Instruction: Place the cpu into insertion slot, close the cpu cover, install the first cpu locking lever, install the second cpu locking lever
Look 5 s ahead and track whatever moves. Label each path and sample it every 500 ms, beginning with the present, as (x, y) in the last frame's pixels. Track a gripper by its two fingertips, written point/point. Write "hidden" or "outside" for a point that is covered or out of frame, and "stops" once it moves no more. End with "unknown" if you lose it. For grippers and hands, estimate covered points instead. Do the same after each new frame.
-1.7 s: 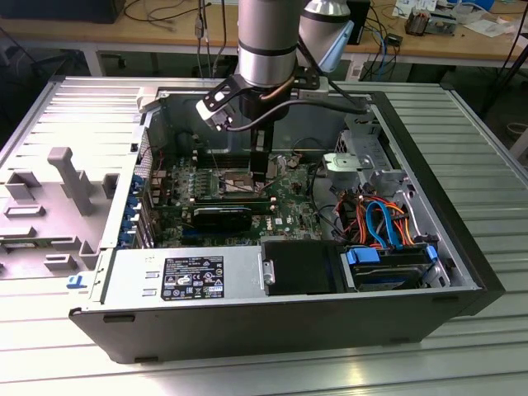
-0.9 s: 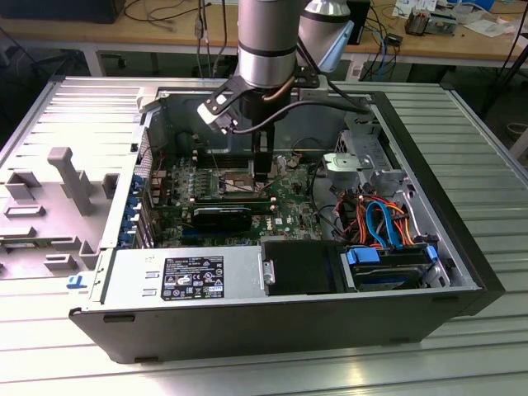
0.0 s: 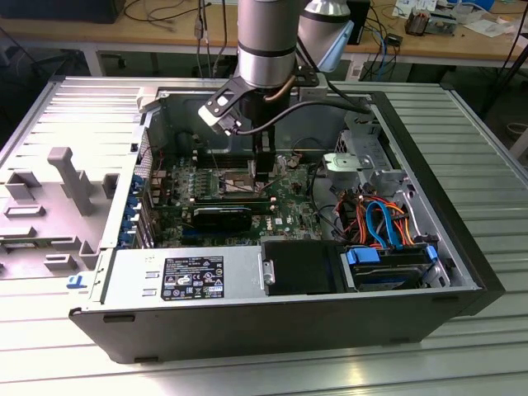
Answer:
silver CPU chip: (262, 177) (260, 177) (258, 178) (257, 178) (256, 179) (255, 179) (255, 179) (255, 180) (251, 180) (248, 181) (246, 180)
gripper: (261, 179)/(259, 162) (259, 179)/(258, 162) (259, 180)/(257, 162) (257, 180)/(256, 163) (256, 181)/(255, 163) (255, 182)/(254, 165) (255, 182)/(254, 165) (255, 183)/(253, 166) (252, 185)/(251, 168) (248, 184)/(247, 167) (246, 183)/(244, 166)

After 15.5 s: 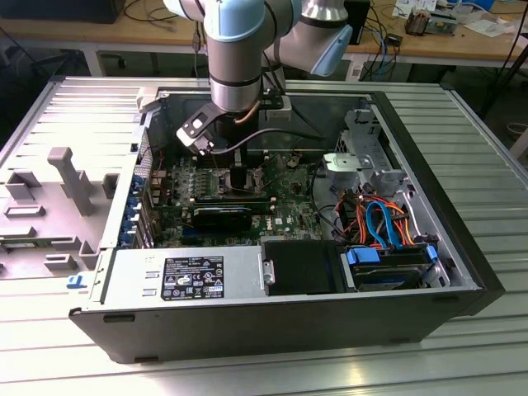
gripper: (238, 190)/(237, 172) (238, 189)/(237, 171) (238, 186)/(237, 168) (238, 182)/(237, 164) (239, 178)/(238, 167) (239, 170)/(239, 169) (240, 166)/(240, 166) (240, 166)/(240, 166) (240, 166)/(240, 166) (241, 167)/(241, 166) (245, 167)/(245, 167)

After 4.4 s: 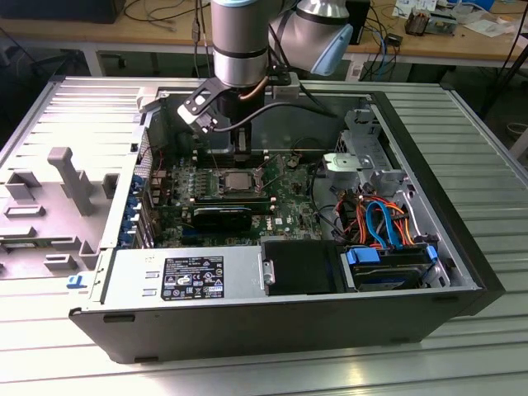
gripper: (241, 166)/(241, 166) (244, 167)/(244, 167) (249, 166)/(249, 166) (250, 165)/(250, 165) (251, 164)/(251, 164) (253, 163)/(253, 163) (255, 161)/(255, 161) (258, 160)/(258, 160) (266, 159)/(266, 158) (275, 158)/(275, 158) (285, 157)/(285, 157)

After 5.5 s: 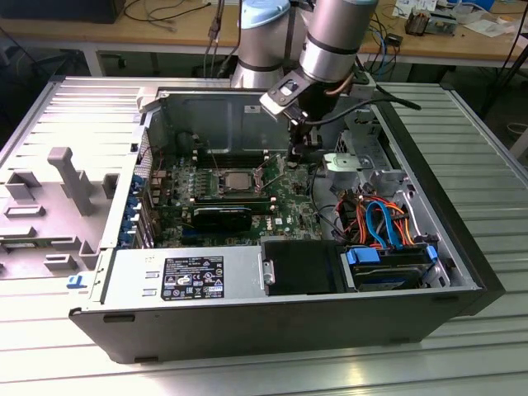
metal CPU socket cover: (258, 175) (258, 174) (258, 174) (258, 174) (257, 173) (256, 172) (251, 172) (244, 172) (240, 178) stops
metal CPU locking lever: (273, 181) (271, 179) (269, 178) (266, 176) (264, 175) (260, 174) (256, 174) (252, 175) stops
gripper: (292, 160)/(292, 159) (292, 162)/(292, 161) (287, 162)/(286, 161) (283, 163)/(283, 163) (273, 164)/(273, 164) (266, 165)/(265, 165) (262, 165)/(262, 165) (257, 166)/(257, 165) (253, 168)/(253, 168) (248, 171)/(248, 171) (240, 173)/(240, 173)

